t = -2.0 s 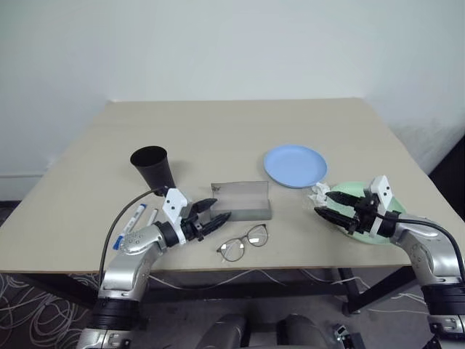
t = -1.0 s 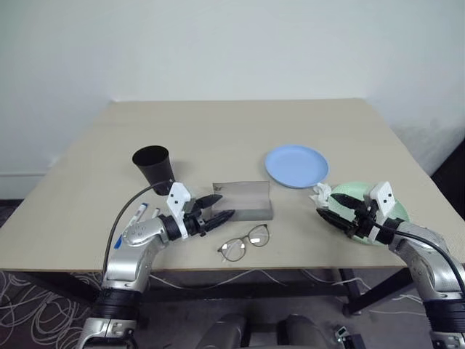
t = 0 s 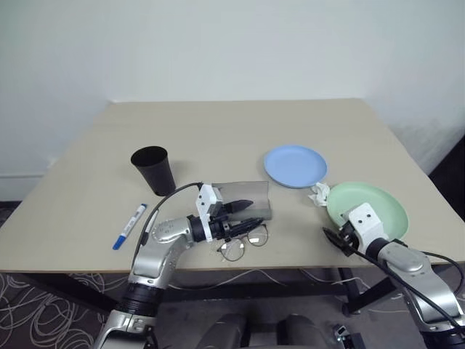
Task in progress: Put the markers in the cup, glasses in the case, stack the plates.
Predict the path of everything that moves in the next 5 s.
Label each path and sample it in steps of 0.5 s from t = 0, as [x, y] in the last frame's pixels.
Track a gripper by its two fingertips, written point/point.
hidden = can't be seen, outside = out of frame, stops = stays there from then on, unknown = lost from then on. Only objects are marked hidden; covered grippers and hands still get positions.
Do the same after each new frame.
green plate: [367, 212] [367, 212] [371, 211] [379, 182] [323, 145] [297, 152] [295, 158] [294, 164] stops
crumpled white tissue: [320, 194] [320, 194] [323, 195] [325, 197] [330, 200] [328, 200] [328, 200] [328, 200] [328, 200] [323, 187] [318, 172]
left gripper: [254, 202]/[263, 219] [259, 204]/[270, 222] [259, 204]/[270, 222] [259, 202]/[270, 220] [248, 190]/[260, 207] [243, 190]/[255, 207] [243, 190]/[255, 207] [243, 191]/[256, 207] [248, 190]/[261, 207] [246, 189]/[259, 205] [243, 188]/[256, 203]
right gripper: [342, 217]/[323, 228] [341, 214]/[328, 223] [338, 214]/[333, 220] [341, 199]/[338, 204] [301, 159]/[299, 162] [280, 167]/[278, 170] [295, 168]/[289, 177] [309, 170]/[300, 183] [333, 190]/[315, 207] [329, 185]/[318, 194] [321, 175]/[320, 177]

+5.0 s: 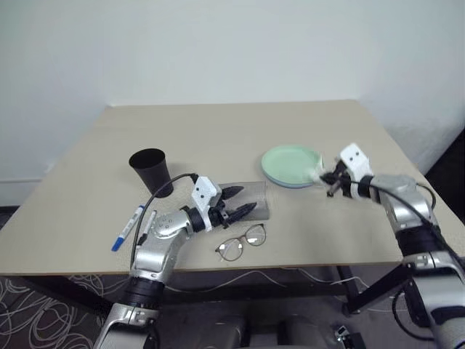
crumpled white tissue: [318, 172] [298, 161] [294, 171] stops
eyeglasses: [243, 242] [243, 242] [243, 242] [243, 242] [243, 242] [243, 242] [243, 241] [244, 238] [241, 219] [245, 190] [245, 194]
left gripper: [243, 188]/[256, 203] [234, 180]/[248, 194] [232, 186]/[245, 200] [236, 201]/[244, 219] [243, 229]/[249, 248] [242, 231]/[246, 249] [244, 233]/[246, 239] [245, 231]/[246, 235] [241, 212]/[242, 215] [245, 184]/[245, 186] [246, 189]/[246, 191]
right gripper: [321, 175]/[320, 177] [302, 160]/[298, 164] [306, 160]/[293, 173] [294, 197]/[289, 214] [284, 196]/[280, 214] [286, 198]/[280, 215] [286, 200]/[279, 218] [287, 200]/[280, 217] [294, 195]/[288, 212] [294, 193]/[287, 210] [292, 193]/[285, 210]

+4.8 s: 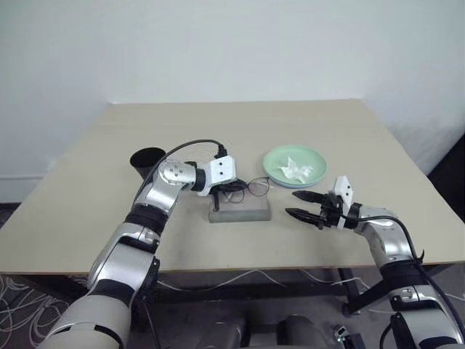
eyeglasses: [246, 190] [243, 201] [241, 207] [241, 207] [241, 207] [241, 207] [241, 207] hidden hidden hidden hidden
grey glasses case: [240, 201] [240, 202] [239, 203] [239, 203] [238, 203] [238, 203] [238, 208] [239, 212] stops
left gripper: [247, 184]/[247, 187] [244, 195]/[244, 198] [242, 195]/[241, 208] [242, 175]/[244, 190] [231, 162]/[232, 168] [224, 174]/[225, 177] [226, 185]/[227, 188] [228, 204]/[229, 206] [214, 189]/[216, 192] [162, 189]/[181, 196] [144, 199]/[173, 205]
right gripper: [292, 193]/[285, 209] [292, 194]/[284, 210] [291, 195]/[284, 211] [289, 193]/[282, 210] [287, 191]/[280, 208] [288, 187]/[279, 204] [287, 186]/[278, 203] [286, 187]/[277, 203] [282, 188]/[275, 205] [277, 191]/[270, 208] [274, 192]/[268, 210]

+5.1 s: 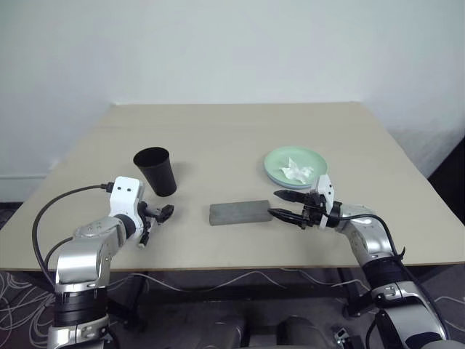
white marker with black cap: [148, 228] [148, 228] [154, 223] [169, 213] [163, 176] [153, 132] hidden hidden [154, 177] stops
left gripper: [142, 201]/[173, 207] [143, 207]/[175, 212] [154, 205]/[177, 208] [175, 195]/[182, 197] [168, 155]/[172, 157] [153, 107]/[158, 109] [144, 110]/[170, 118] [152, 105]/[180, 115] [151, 154]/[173, 167] [125, 191]/[148, 201] [124, 202]/[149, 210]

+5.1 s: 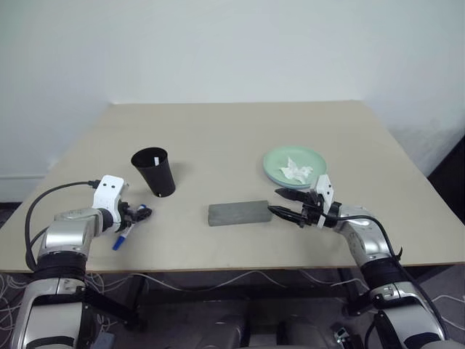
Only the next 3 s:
white marker with blue cap: [129, 227] [127, 228] [151, 177] [163, 122] [147, 129] hidden hidden
left gripper: [126, 203]/[151, 211] [142, 206]/[147, 209] [161, 150]/[167, 154] [168, 91]/[176, 95] [145, 102]/[153, 105] [140, 101]/[167, 110] [147, 100]/[179, 112]

